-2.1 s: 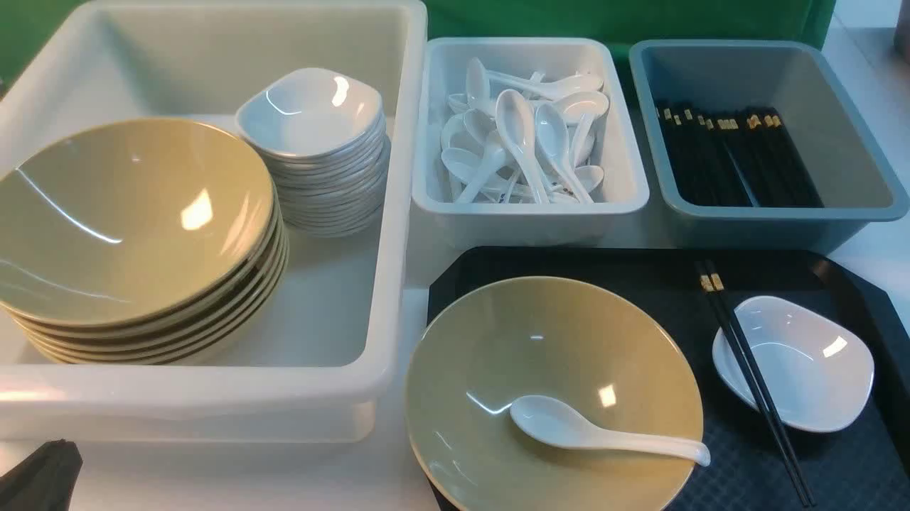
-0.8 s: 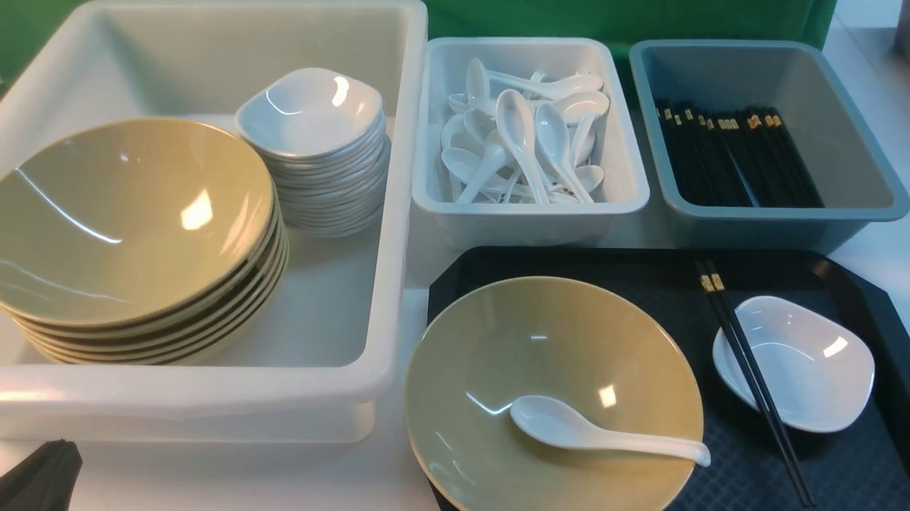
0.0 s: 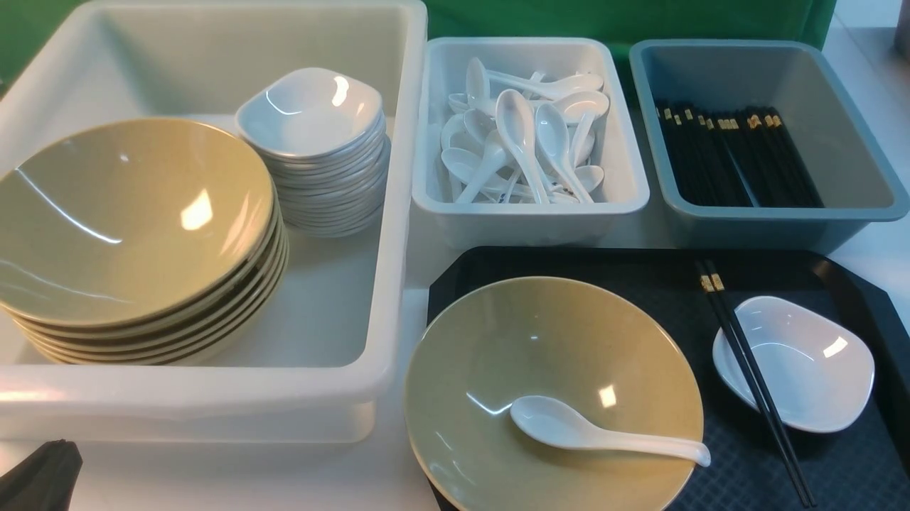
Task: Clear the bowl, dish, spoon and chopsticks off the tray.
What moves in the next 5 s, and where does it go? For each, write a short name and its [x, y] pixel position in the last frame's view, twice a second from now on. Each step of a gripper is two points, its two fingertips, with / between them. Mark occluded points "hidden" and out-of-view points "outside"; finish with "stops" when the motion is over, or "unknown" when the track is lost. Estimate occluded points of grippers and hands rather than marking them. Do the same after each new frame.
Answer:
small white dish: [793, 363] [793, 363] [793, 363] [793, 363] [793, 363] [799, 363] [810, 363] [828, 359] [822, 356] stops
pair of black chopsticks: [755, 382] [755, 382] [755, 382] [755, 382] [755, 382] [758, 381] [765, 379] [785, 376] [785, 376] [786, 376] [799, 371]
robot's left gripper: [74, 454]/[74, 454] [103, 444]/[103, 444] [99, 403]/[99, 403] [62, 294]/[62, 294] [205, 369]/[205, 369] [448, 359]/[448, 359] [451, 369]/[451, 369] [457, 360]/[457, 360] [458, 357]/[458, 357] [466, 361]/[466, 361] [466, 363]/[466, 363]
robot's right gripper: outside outside outside outside [896, 424]/[900, 421] [768, 380]/[814, 361] [735, 396]/[787, 380] [764, 401]/[816, 387] [783, 377]/[837, 365] [773, 379]/[825, 368] [774, 386]/[810, 379]

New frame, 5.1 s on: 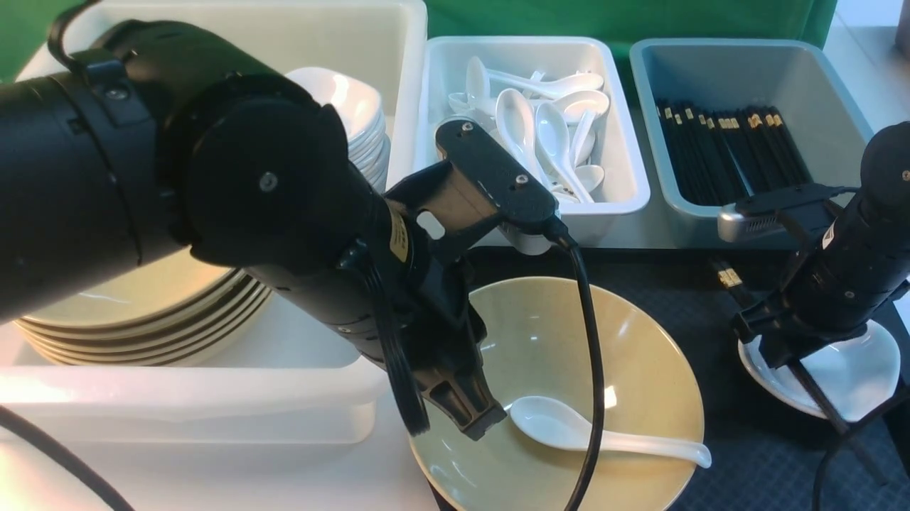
white soup spoon: [600, 431] [600, 431] [600, 431] [600, 431] [600, 431] [600, 431] [599, 433] [580, 301] [543, 101] [522, 104] [520, 104]
pair of black chopsticks: [801, 370] [806, 277] [801, 74] [736, 89] [707, 159] stops
robot's left gripper: [466, 363]/[466, 363] [486, 341]/[486, 341] [628, 102]/[628, 102] [501, 106]/[501, 106] [347, 193]/[347, 193] [309, 358]/[309, 358] [362, 304]/[362, 304] [359, 303]/[359, 303] [427, 260]/[427, 260] [474, 204]/[479, 207] [461, 247]/[501, 279]
robot's right gripper: [780, 386]/[804, 380] [812, 356]/[829, 352] [770, 64]/[788, 61] [712, 80]/[727, 81] [709, 112]/[758, 100] [673, 266]/[713, 226] outside/[648, 460] [613, 442]/[619, 422] [556, 71]/[575, 64] [556, 112]/[611, 101] [657, 156]/[707, 130]

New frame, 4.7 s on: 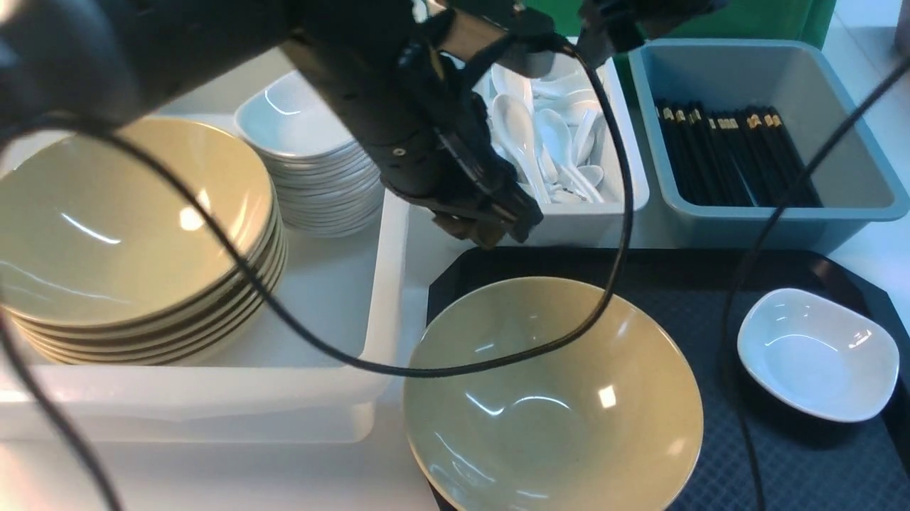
large tan bowl: [555, 399] [559, 390] [561, 369] [481, 300] [204, 193] [119, 192] [122, 209] stops
small white dish: [819, 355] [819, 355] [819, 355] [819, 355] [819, 355] [819, 355] [819, 355] [819, 355] [819, 355] [728, 302] [533, 188]
robot's left gripper: [470, 217]/[493, 232] [473, 269]/[512, 300] [524, 312]/[531, 316] [430, 142]/[432, 142] outside outside outside [484, 183]/[545, 200] [721, 312]/[776, 334] [751, 342]/[767, 348] [692, 2]/[693, 3]
robot's right gripper: [593, 90]/[651, 67] [775, 311]/[815, 275] [893, 393]/outside [842, 384]/[848, 377] [792, 354]/[795, 350] [785, 341]/[788, 337] [795, 337]/[798, 333] outside outside outside outside

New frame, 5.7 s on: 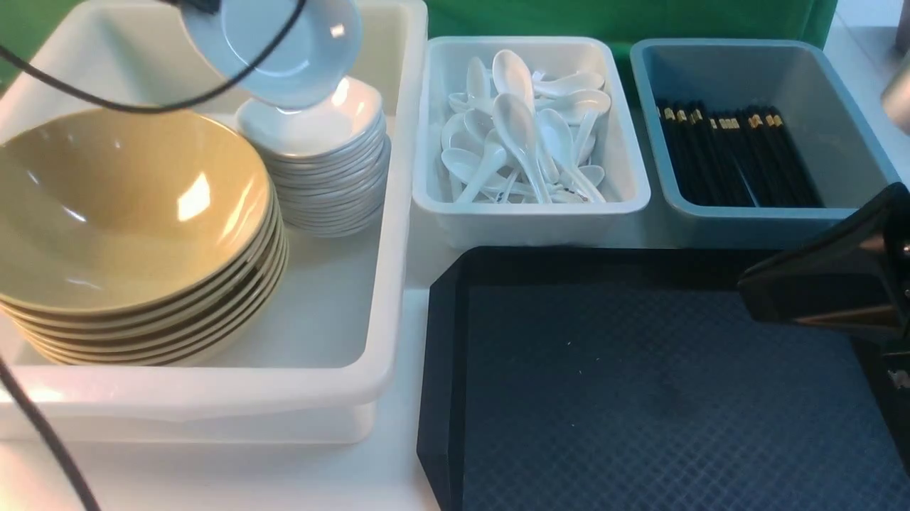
small white dish: [273, 35] [308, 92] [304, 106] stops
robot's left gripper: outside [256, 74]/[277, 77] outside [11, 127]/[12, 127] outside outside outside outside outside outside outside
robot's right gripper: [760, 358]/[763, 354] [758, 355]/[761, 350] [754, 330]/[757, 325] [739, 271]/[743, 266] [805, 240]/[810, 233] [907, 262]/outside [905, 260]/outside outside outside stops

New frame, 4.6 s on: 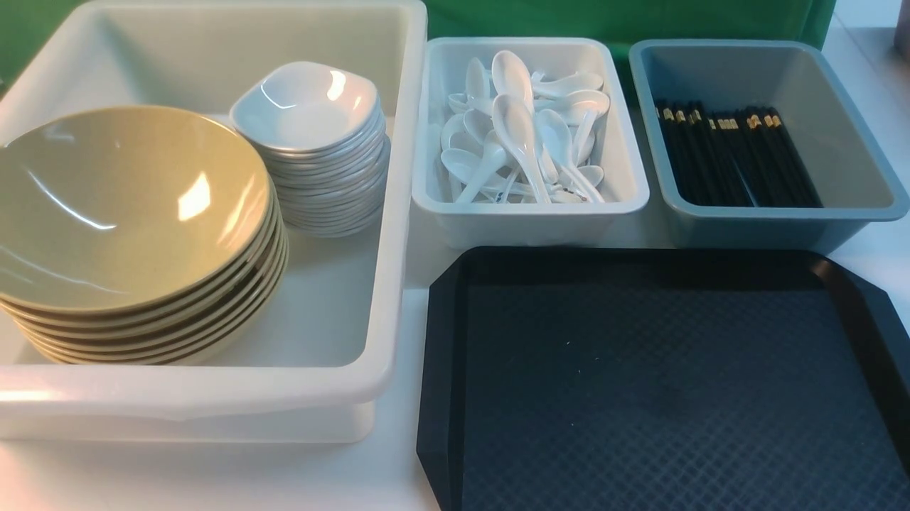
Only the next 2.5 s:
robot's left gripper: outside [5, 428]/[5, 428] [41, 432]/[41, 432] [69, 454]/[69, 454] stops

